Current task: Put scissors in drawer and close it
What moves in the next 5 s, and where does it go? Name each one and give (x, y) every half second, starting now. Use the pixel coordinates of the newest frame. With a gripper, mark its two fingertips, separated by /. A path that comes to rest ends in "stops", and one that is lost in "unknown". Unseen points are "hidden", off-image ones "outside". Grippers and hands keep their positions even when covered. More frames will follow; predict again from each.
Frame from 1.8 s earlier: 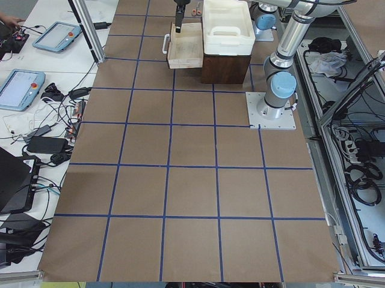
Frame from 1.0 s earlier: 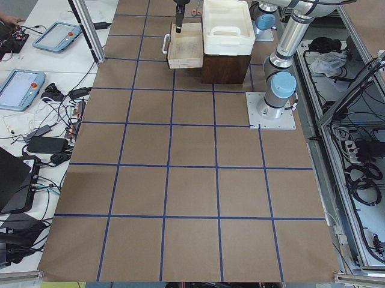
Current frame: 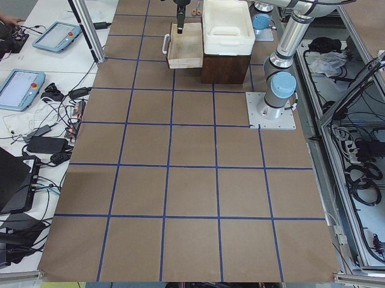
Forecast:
robot's right gripper: outside outside outside outside outside (207, 1)/(196, 0) (206, 2)/(195, 1) (206, 3)/(195, 2) stops

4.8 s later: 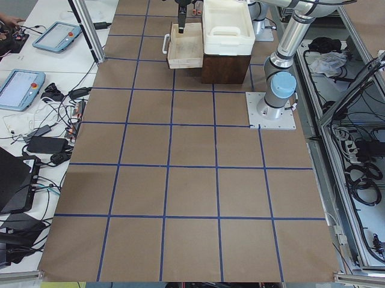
robot's right gripper: (205, 5)/(197, 4) (204, 5)/(197, 4) (204, 5)/(197, 3) (204, 4)/(197, 3) (203, 4)/(197, 3) (203, 5)/(197, 4) (203, 5)/(197, 4) (202, 5)/(198, 4) (201, 2)/(197, 2) outside outside

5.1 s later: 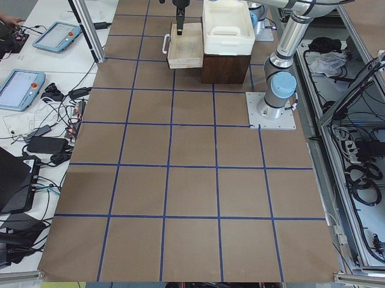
orange-handled scissors: hidden hidden hidden (180, 18) (183, 29) (186, 39) (187, 47) (186, 50) stops
robot's left gripper: (179, 36)/(180, 23) (179, 36)/(180, 23) (180, 35)/(180, 23) (180, 35)/(181, 23) (181, 35)/(181, 23) (181, 35)/(181, 23) (181, 35)/(181, 23) (181, 35)/(181, 23) (181, 35)/(181, 23) (177, 35)/(178, 23) (170, 35)/(171, 23)
robot's right gripper: outside outside (181, 0)/outside (184, 17)/(180, 17) (187, 31)/(182, 31) (188, 40)/(183, 40) (189, 43)/(184, 43) (192, 43)/(182, 43) (191, 38)/(177, 37) (187, 26)/(173, 21) (188, 4)/outside

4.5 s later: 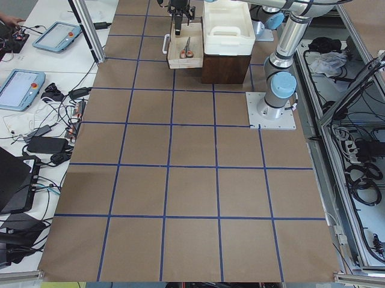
robot's left gripper: (177, 35)/(178, 23) (170, 35)/(171, 23) (160, 32)/(163, 20) (148, 35)/(152, 24) (141, 47)/(145, 36) (141, 61)/(145, 50) (147, 60)/(150, 49) (153, 60)/(156, 49) (156, 59)/(159, 48) (159, 58)/(162, 47) (161, 58)/(164, 47)
robot's right gripper: (187, 25)/(173, 21) (188, 3)/outside outside outside outside stops

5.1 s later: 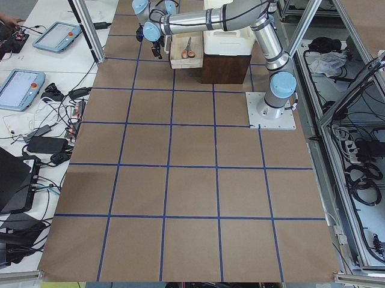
orange-handled scissors: (188, 50) (190, 50) (192, 50) (194, 50) (197, 50) (199, 50) (201, 50) hidden hidden hidden hidden
wooden drawer with white handle: (186, 45) (189, 45) (191, 45) (193, 45) (196, 45) (199, 45) (201, 45) (205, 45) (208, 45) (211, 45) (214, 45)
robot's left gripper: (161, 58)/(164, 47) (162, 58)/(165, 46) (164, 57)/(167, 46) (166, 57)/(169, 46) (169, 57)/(172, 46) (172, 58)/(175, 47) (175, 58)/(177, 47) (177, 59)/(179, 48) (180, 58)/(183, 48) (185, 59)/(187, 49) (189, 59)/(191, 49)

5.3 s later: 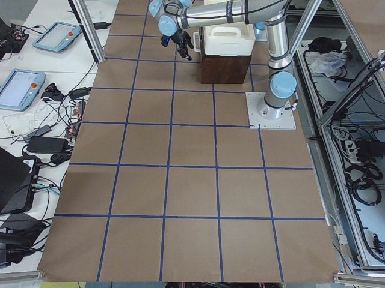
robot's left gripper: (191, 60)/(193, 49) (194, 61)/(196, 50) (196, 61)/(197, 50) (193, 59)/(195, 49) (179, 54)/(181, 43) (162, 48)/(164, 36) (167, 39)/(168, 27) (171, 38)/(173, 26) (172, 38)/(174, 26) (175, 39)/(175, 27) (177, 38)/(177, 26)

